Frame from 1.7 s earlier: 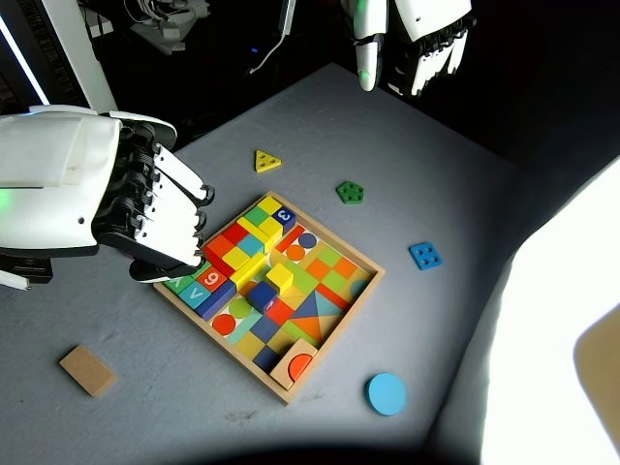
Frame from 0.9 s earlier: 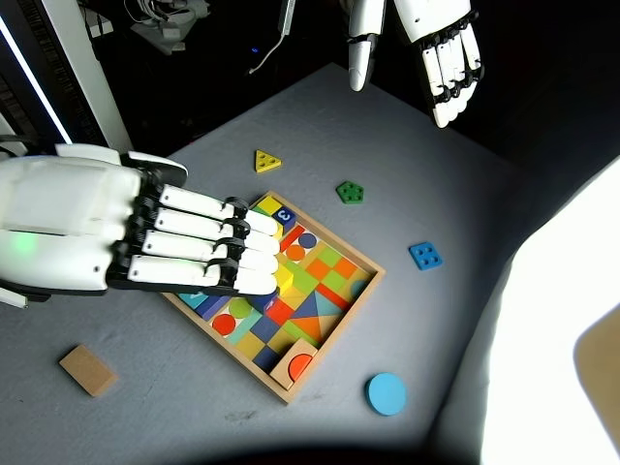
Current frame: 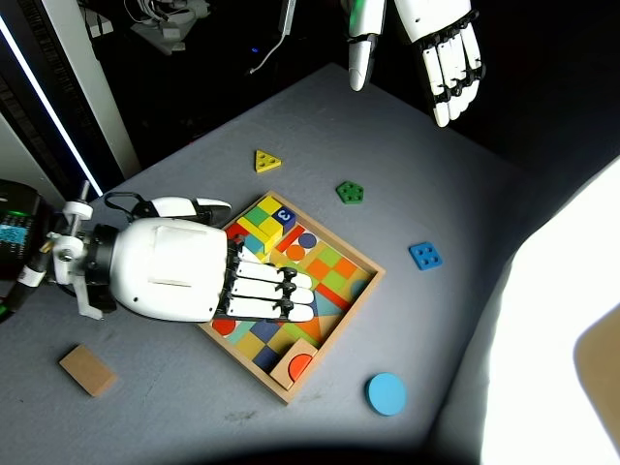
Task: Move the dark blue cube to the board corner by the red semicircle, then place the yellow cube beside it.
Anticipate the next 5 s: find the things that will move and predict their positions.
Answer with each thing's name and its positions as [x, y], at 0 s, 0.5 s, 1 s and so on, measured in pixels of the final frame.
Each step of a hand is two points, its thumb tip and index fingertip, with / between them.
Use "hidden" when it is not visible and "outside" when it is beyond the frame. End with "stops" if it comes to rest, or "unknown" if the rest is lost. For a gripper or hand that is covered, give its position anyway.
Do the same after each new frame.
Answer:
left white robot hand: [231, 208]/[270, 275] [234, 216]/[270, 278] [237, 222]/[269, 281] [236, 226]/[268, 285] [237, 242]/[268, 303] [240, 265]/[270, 328] [242, 281]/[271, 347] [246, 283]/[273, 350] [254, 269]/[282, 337] [262, 231]/[292, 293] [260, 198]/[291, 252]

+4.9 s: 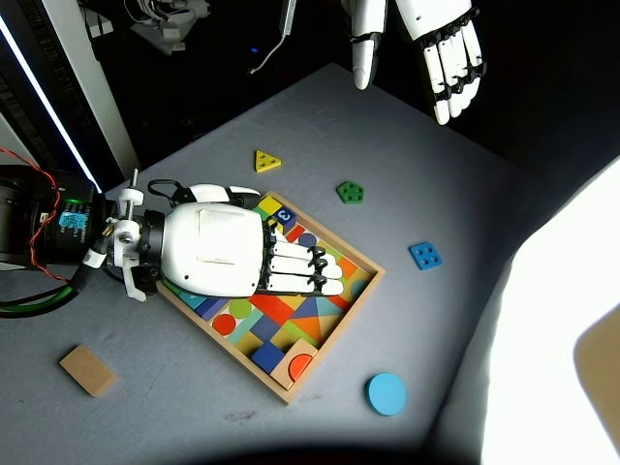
left white robot hand: [261, 197]/[292, 251] [256, 204]/[289, 257] [252, 211]/[287, 263] [253, 216]/[288, 269] [259, 238]/[291, 293] [261, 257]/[292, 315] [261, 265]/[291, 323] [260, 267]/[290, 325] [257, 271]/[288, 330] [263, 274]/[294, 336] [270, 278]/[301, 341]

